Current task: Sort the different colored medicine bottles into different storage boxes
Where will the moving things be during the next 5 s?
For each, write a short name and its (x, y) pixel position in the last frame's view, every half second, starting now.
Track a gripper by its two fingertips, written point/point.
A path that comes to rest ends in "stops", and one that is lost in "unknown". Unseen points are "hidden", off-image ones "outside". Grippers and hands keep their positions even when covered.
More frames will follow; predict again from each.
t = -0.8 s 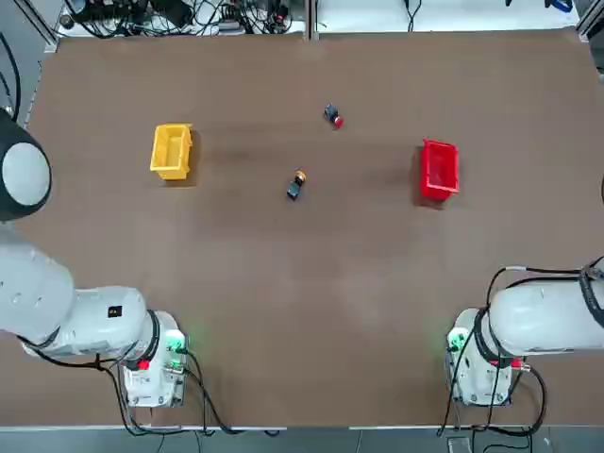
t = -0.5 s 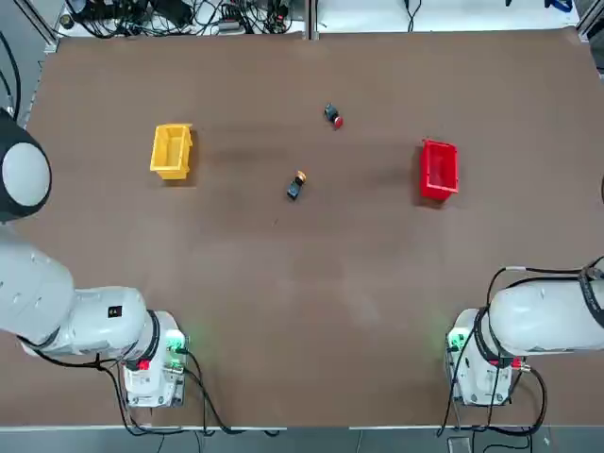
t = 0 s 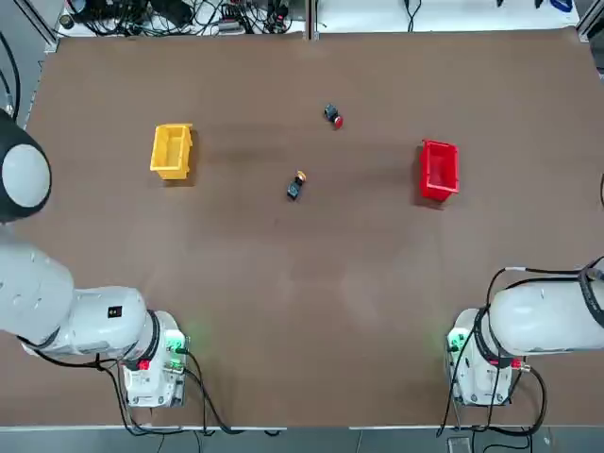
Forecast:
small dark bottle with red cap: (333, 116) (333, 116) (333, 116) (333, 116) (333, 116) (333, 116) (333, 116) hidden hidden (409, 63) (436, 93)
left gripper: outside outside outside (171, 42)/(202, 39) (218, 82)/(247, 82) (257, 125)/(282, 129) (276, 160)/(299, 166) (280, 179)/(302, 186) (282, 184)/(304, 191) (288, 189)/(303, 194) (290, 184)/(302, 189)
right gripper: (499, 7)/(538, 8) (455, 26)/(486, 21) (411, 45)/(433, 34) (367, 64)/(381, 47) (341, 97)/(356, 82) (330, 120)/(345, 106) (329, 121)/(345, 110) (327, 120)/(343, 112) (336, 113)/(346, 107) (386, 76)/(397, 71) (428, 97)/(441, 91)

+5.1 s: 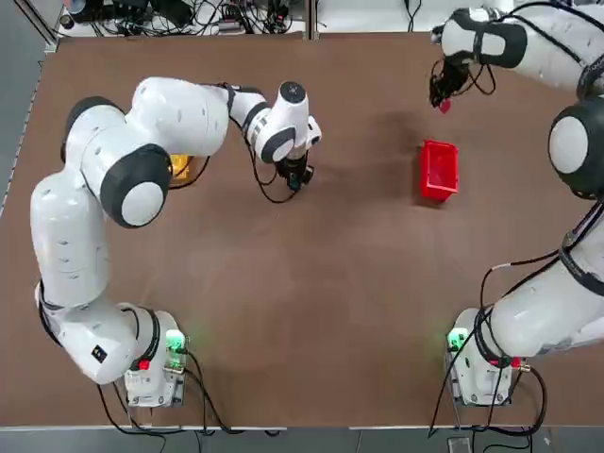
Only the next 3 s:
small dark bottle with red cap: (443, 100) (456, 124) (450, 148) (445, 172) (444, 176) stops
small dark bottle with yellow cap: (296, 179) (253, 110) (214, 122) (175, 133) (169, 144) (171, 155) (171, 155)
left gripper: (290, 183)/(302, 188) (247, 115)/(261, 119) (208, 127)/(221, 130) (169, 139)/(182, 140) (148, 122)/(167, 122) (130, 97)/(160, 96) (91, 41)/(125, 40)
right gripper: (435, 105)/(447, 98) (447, 128)/(462, 122) (444, 128)/(464, 124) (441, 127)/(466, 126) (455, 101)/(483, 98) (473, 67)/(503, 63) (495, 33)/(528, 29)

